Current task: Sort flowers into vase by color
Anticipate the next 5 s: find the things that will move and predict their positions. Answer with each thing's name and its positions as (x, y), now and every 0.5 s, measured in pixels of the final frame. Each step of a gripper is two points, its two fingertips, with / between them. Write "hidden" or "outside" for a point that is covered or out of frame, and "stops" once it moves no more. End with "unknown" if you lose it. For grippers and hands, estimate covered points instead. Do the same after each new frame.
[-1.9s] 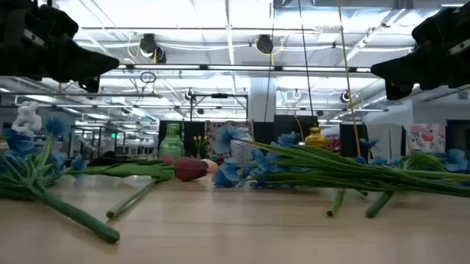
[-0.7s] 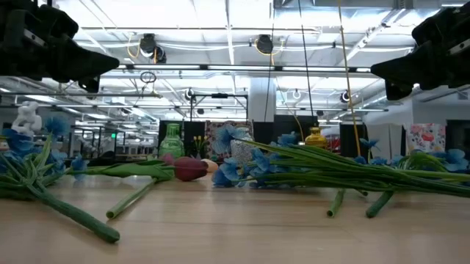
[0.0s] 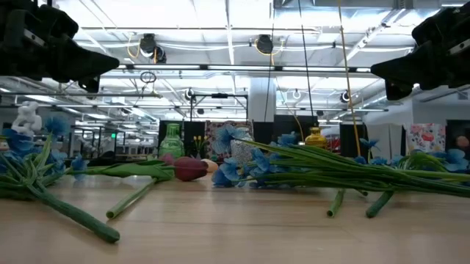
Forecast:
robot's left gripper: (117, 64)/(117, 64) (117, 65)/(117, 64) (117, 65)/(117, 64) (117, 64)/(117, 64) (117, 65)/(117, 65) (117, 64)/(117, 64) (116, 65)/(116, 65) (117, 56)/(117, 56) outside outside (178, 24)/(178, 24)
robot's right gripper: (371, 70)/(371, 70) (371, 70)/(371, 70) (371, 70)/(371, 70) (371, 70)/(371, 70) (371, 70)/(371, 70) (371, 70)/(371, 70) (371, 70)/(371, 70) (371, 70)/(371, 70) (371, 69)/(371, 69) (373, 71)/(373, 71) (371, 23)/(371, 23)

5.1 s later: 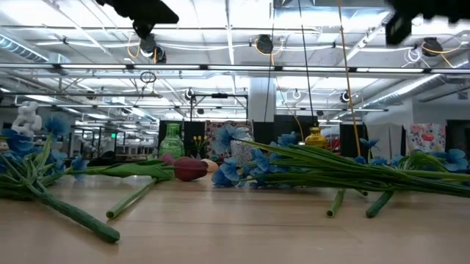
robot's left gripper: (178, 20)/(178, 20) (179, 20)/(179, 20) (165, 55)/(165, 55) (158, 75)/(158, 75) (159, 78)/(159, 78) (154, 90)/(154, 90) (149, 118)/(151, 119) (144, 150)/(145, 154) (142, 163)/(142, 164) (139, 164)/(139, 166) (134, 170)/(134, 172)
robot's right gripper: outside outside (312, 58)/(312, 58) (307, 63)/(307, 63) stops

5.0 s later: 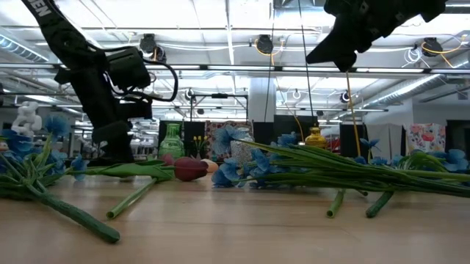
peach tulip: (173, 169) (178, 161) (183, 153) (191, 114) (184, 36) (178, 8) (191, 5) (210, 7) (228, 10) (237, 13) (245, 15)
robot's left gripper: (134, 170)/(134, 172) (136, 170)/(136, 171) (140, 166)/(140, 166) (162, 123)/(162, 123) (181, 43)/(181, 43) outside outside outside outside outside outside
robot's right gripper: (306, 60)/(306, 60) (305, 59)/(305, 59) (305, 59)/(305, 59) (305, 60)/(305, 60) (287, 76)/(287, 76) (243, 31)/(243, 36) outside outside stops

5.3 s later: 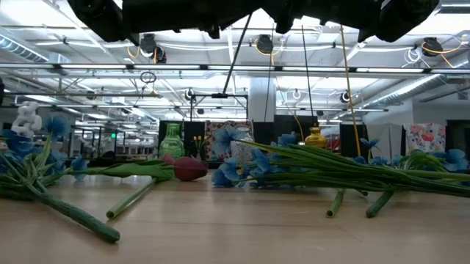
peach tulip: (249, 17) (247, 15) (245, 12) (245, 14) (248, 13) (267, 11) (260, 13) (279, 33) (292, 48) (296, 57) (298, 67)
robot's left gripper: (262, 2)/(262, 1) outside outside outside (223, 13)/(220, 3) (208, 33)/(204, 25) (203, 45)/(200, 39) (202, 46)/(199, 40) (201, 50)/(197, 44) stops
robot's right gripper: outside outside outside outside outside (265, 4)/(266, 4) (256, 10)/(257, 10) (279, 39)/(279, 39) (297, 51)/(297, 51) (297, 57)/(297, 57) (294, 71)/(294, 71)

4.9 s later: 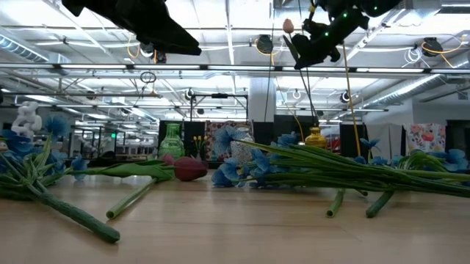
peach tulip: (299, 64) (297, 76) (295, 83) (300, 97) (301, 101) stops
robot's left gripper: (201, 52)/(198, 46) (201, 53)/(198, 46) (201, 53)/(197, 47) (201, 53)/(197, 47) (201, 53)/(197, 46) (200, 53)/(197, 47) (200, 54)/(197, 48) (200, 51)/(197, 44) (200, 51)/(197, 42) (197, 51)/(196, 36) (199, 76)/(194, 65)
robot's right gripper: (294, 68)/(295, 68) (291, 79)/(291, 79) (292, 87)/(292, 87) (296, 101)/(297, 101) (299, 107)/(300, 107) (300, 109)/(303, 109) (311, 89)/(321, 90) (320, 56)/(327, 65) (348, 78)/(349, 91) (351, 112)/(345, 123) (335, 159)/(329, 159)

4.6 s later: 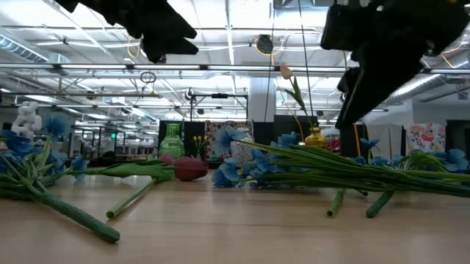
peach tulip: hidden hidden hidden (316, 145) (332, 47) (350, 1) (361, 1) hidden hidden hidden hidden
blue flower bunch with dark stem: (408, 172) (408, 172) (419, 172) stops
robot's left gripper: (198, 53)/(195, 38) (199, 79)/(194, 69) (200, 79)/(195, 68) (200, 79)/(195, 68) (198, 81)/(196, 68) (229, 21)/(229, 2) outside outside outside outside outside
robot's right gripper: (347, 122)/(339, 130) (332, 164)/(327, 164) (330, 179)/(327, 177) (321, 147)/(321, 147) (310, 36)/(310, 36) outside outside outside outside outside outside

